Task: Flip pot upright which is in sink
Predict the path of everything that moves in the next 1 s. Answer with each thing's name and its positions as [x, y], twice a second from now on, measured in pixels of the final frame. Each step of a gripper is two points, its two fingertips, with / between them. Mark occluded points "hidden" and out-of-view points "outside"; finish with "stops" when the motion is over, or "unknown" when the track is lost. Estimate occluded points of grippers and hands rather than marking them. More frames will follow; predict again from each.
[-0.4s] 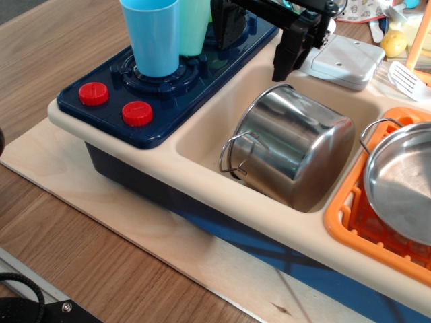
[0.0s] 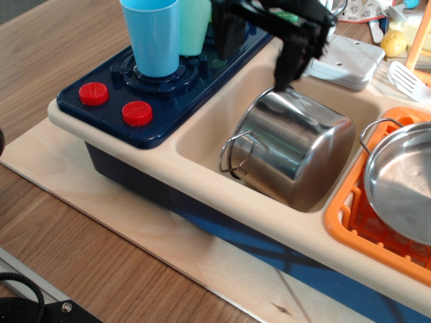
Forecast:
stainless steel pot: [291, 147] [293, 147] [301, 146]
black robot gripper: [223, 59]/[279, 91] [240, 82]/[300, 91] [269, 100]/[334, 111]

